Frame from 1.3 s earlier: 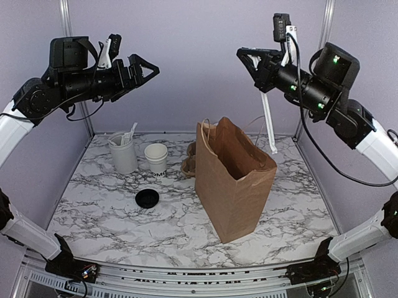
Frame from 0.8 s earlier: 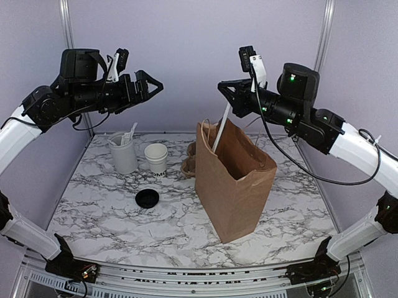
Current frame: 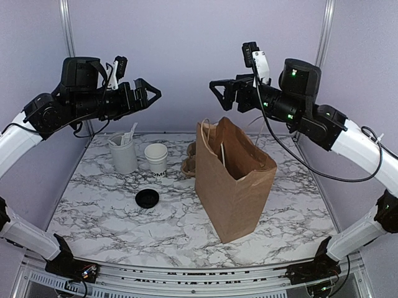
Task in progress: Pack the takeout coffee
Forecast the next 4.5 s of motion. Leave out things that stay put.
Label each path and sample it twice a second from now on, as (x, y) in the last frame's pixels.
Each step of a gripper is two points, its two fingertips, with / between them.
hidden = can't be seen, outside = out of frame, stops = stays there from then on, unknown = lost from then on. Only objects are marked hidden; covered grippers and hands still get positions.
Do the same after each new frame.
robot's left gripper: (137, 104)/(160, 94) (116, 122)/(140, 113) (92, 156)/(115, 147) (84, 170)/(107, 163) (84, 170)/(107, 165) (70, 169)/(93, 163) (60, 177)/(81, 168) (70, 165)/(91, 160) stops
robot's right gripper: (212, 84)/(237, 79) (268, 83)/(291, 86) (290, 138)/(311, 144) (295, 164)/(316, 168) stops

